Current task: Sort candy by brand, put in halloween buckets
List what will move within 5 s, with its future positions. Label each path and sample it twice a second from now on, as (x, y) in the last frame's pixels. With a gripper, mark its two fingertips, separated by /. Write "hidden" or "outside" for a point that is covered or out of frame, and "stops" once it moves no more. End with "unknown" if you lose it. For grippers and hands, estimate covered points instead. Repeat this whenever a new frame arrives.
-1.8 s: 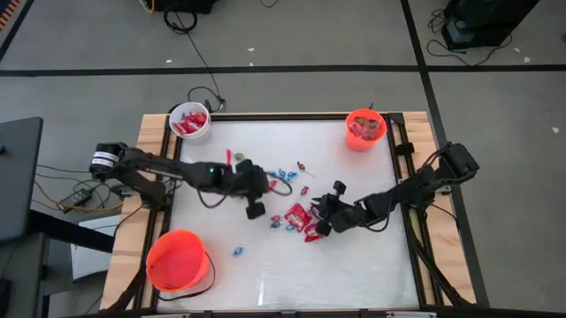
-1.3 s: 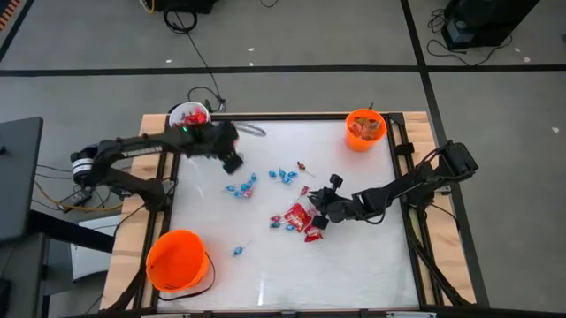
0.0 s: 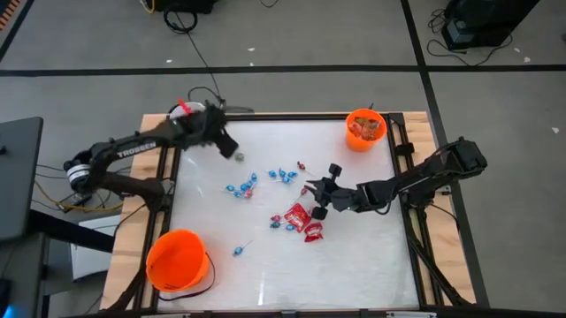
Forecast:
large red candy packet: (298, 216) (298, 216) (298, 216) (298, 216) (295, 216) (293, 215) (290, 213) (280, 205) hidden hidden (198, 118)
robot's left gripper: (222, 130)/(230, 137) (259, 171)/(263, 180) (280, 190)/(283, 199) (293, 197)/(295, 207) (302, 209)/(305, 219) (288, 212)/(292, 218) (292, 209)/(294, 211) (285, 206)/(285, 207) (255, 173)/(256, 173) (218, 138)/(219, 138) (188, 117)/(189, 117)
robot's right gripper: (305, 186)/(307, 182) (308, 184)/(309, 181) (308, 183)/(309, 180) (316, 176)/(318, 172) (317, 178)/(319, 175) (330, 184)/(332, 180) (331, 194)/(333, 190) (329, 193)/(330, 189) (330, 198)/(331, 194) (336, 196)/(337, 192) (338, 193)/(339, 189)

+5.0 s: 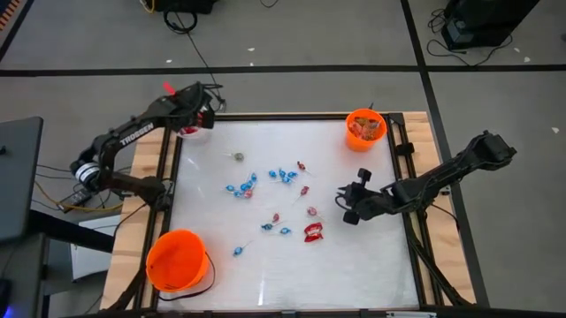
red candy packet: (313, 232) (313, 232) (313, 232) (313, 232) (313, 232) (311, 227) (308, 217) hidden hidden hidden hidden
robot's left gripper: (188, 117)/(189, 117) (189, 118)/(192, 119) (205, 117)/(213, 120) (280, 169)/(284, 175) (308, 212)/(311, 219) (316, 226)/(319, 240) (308, 225)/(310, 231) (273, 175)/(275, 178) (213, 120)/(214, 121) (194, 120)/(196, 120) (198, 122)/(203, 123)
robot's right gripper: (338, 193)/(339, 189) (333, 190)/(334, 186) (334, 186)/(335, 182) (331, 190)/(332, 186) (333, 183)/(334, 179) (343, 182)/(345, 178) (343, 185)/(344, 182) (334, 191)/(336, 187) (327, 197)/(328, 193) stops

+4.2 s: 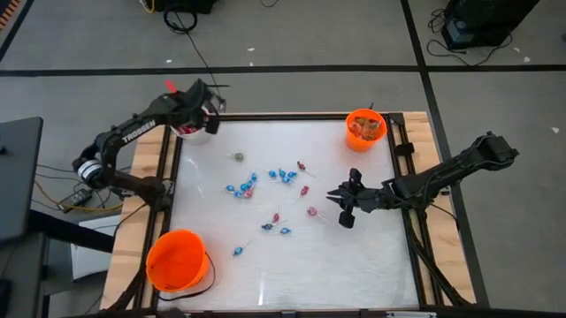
pink lollipop: (313, 213) (313, 213) (313, 213) (313, 213) (313, 213) (313, 213) (303, 214) (295, 215) (294, 216) (294, 217) (257, 215)
robot's left gripper: (198, 121)/(199, 122) (195, 123)/(197, 123) (196, 121)/(203, 123) (192, 124)/(199, 127) (224, 157)/(229, 161) (252, 187)/(254, 193) (272, 205)/(273, 212) (289, 212)/(290, 226) (295, 212)/(296, 226) (295, 214)/(296, 221) (267, 207)/(268, 213)
robot's right gripper: (327, 198)/(328, 194) (327, 197)/(328, 193) (327, 199)/(328, 195) (326, 209)/(327, 204) (328, 218)/(330, 212) (319, 221)/(321, 215) (313, 218)/(313, 217) (303, 217)/(303, 216) (301, 219)/(301, 218) (301, 220)/(301, 220) (301, 218)/(302, 208)

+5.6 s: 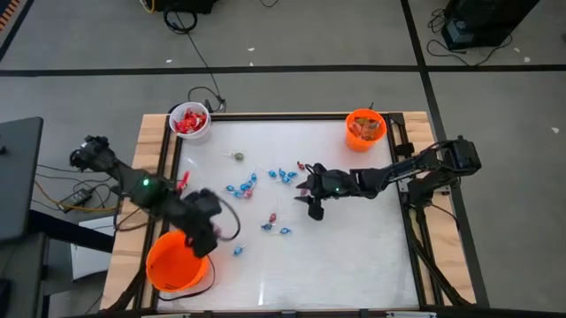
pink lollipop: (217, 231) hidden hidden hidden hidden hidden (180, 259) stops
small pink lollipop: (303, 192) (303, 192) (303, 192) (303, 192) (303, 192) (300, 193) (293, 195) (284, 201) (279, 201) (278, 201) (264, 194)
robot's left gripper: (216, 231)/(218, 237) (185, 254)/(189, 261) (168, 249)/(173, 256) (170, 239)/(179, 250) (213, 212)/(221, 224) (231, 208)/(239, 219) (264, 202)/(270, 212) (266, 192)/(271, 203) (274, 193)/(278, 201) (276, 200)/(276, 201) (262, 194)/(262, 195)
robot's right gripper: (295, 198)/(297, 187) (302, 204)/(303, 193) (306, 204)/(307, 195) (307, 204)/(308, 194) (303, 198)/(302, 188) (303, 200)/(302, 191) (297, 197)/(297, 196) (288, 202)/(288, 201) (283, 202)/(283, 202) (282, 199)/(282, 199) (289, 185)/(291, 178)

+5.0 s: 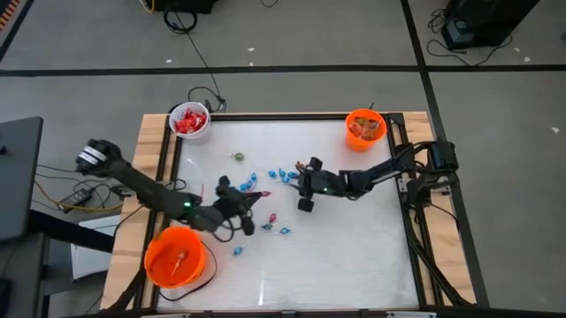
small pink lollipop: (264, 194) (217, 219) hidden hidden hidden (174, 258) stops
dark red lollipop: (302, 167) (302, 167) (302, 167) (302, 167) (302, 167) (285, 195) (275, 222) (275, 229) (276, 231) (277, 230) (277, 227)
blue lollipop: (286, 180) (286, 180) (286, 180) (286, 180) (286, 180) (265, 195) (260, 199) stops
blue lollipop: (292, 175) (292, 175) (292, 175) (292, 175) (292, 175) (272, 198) (270, 203) stops
robot's left gripper: (262, 194)/(262, 195) (219, 218)/(219, 218) (186, 254)/(186, 254) (178, 256)/(181, 262) (197, 239)/(203, 248) (244, 224)/(250, 234) (272, 223)/(276, 233) (273, 224)/(277, 234) (280, 227)/(284, 238) (283, 226)/(285, 230) (284, 228)/(284, 229)
robot's right gripper: (289, 185)/(291, 178) (301, 169)/(305, 162) (308, 170)/(313, 163) (308, 172)/(313, 166) (309, 173)/(309, 172) (294, 198)/(294, 197) (283, 223)/(283, 223) (283, 229)/(283, 229) stops

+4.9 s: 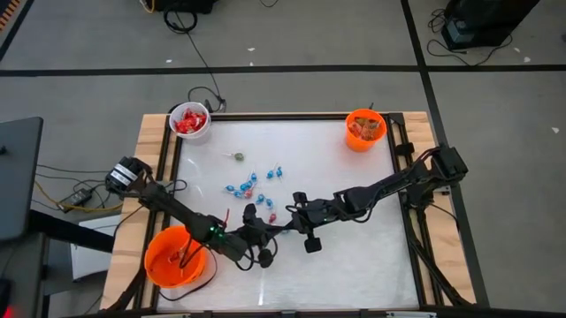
dark red lollipop: (278, 228) (276, 222) (276, 218) (279, 225) (282, 232) hidden (210, 236) hidden hidden hidden (185, 266)
robot's left gripper: (284, 229)/(284, 229) (284, 226)/(284, 226) (279, 214)/(284, 225) (285, 224)/(289, 236) (285, 231)/(286, 235) (267, 217)/(269, 221) (221, 227)/(223, 231) (190, 253)/(192, 258) (177, 250)/(180, 256) (188, 232)/(192, 240) (208, 211)/(213, 218)
robot's right gripper: (285, 228)/(285, 228) (284, 222)/(284, 222) (287, 219)/(287, 219) (289, 230)/(289, 230) (289, 231)/(289, 231) (285, 204)/(286, 197) (284, 180)/(289, 172) (277, 183)/(281, 177) (275, 181)/(278, 174) (258, 168)/(260, 158) (254, 173)/(256, 164)

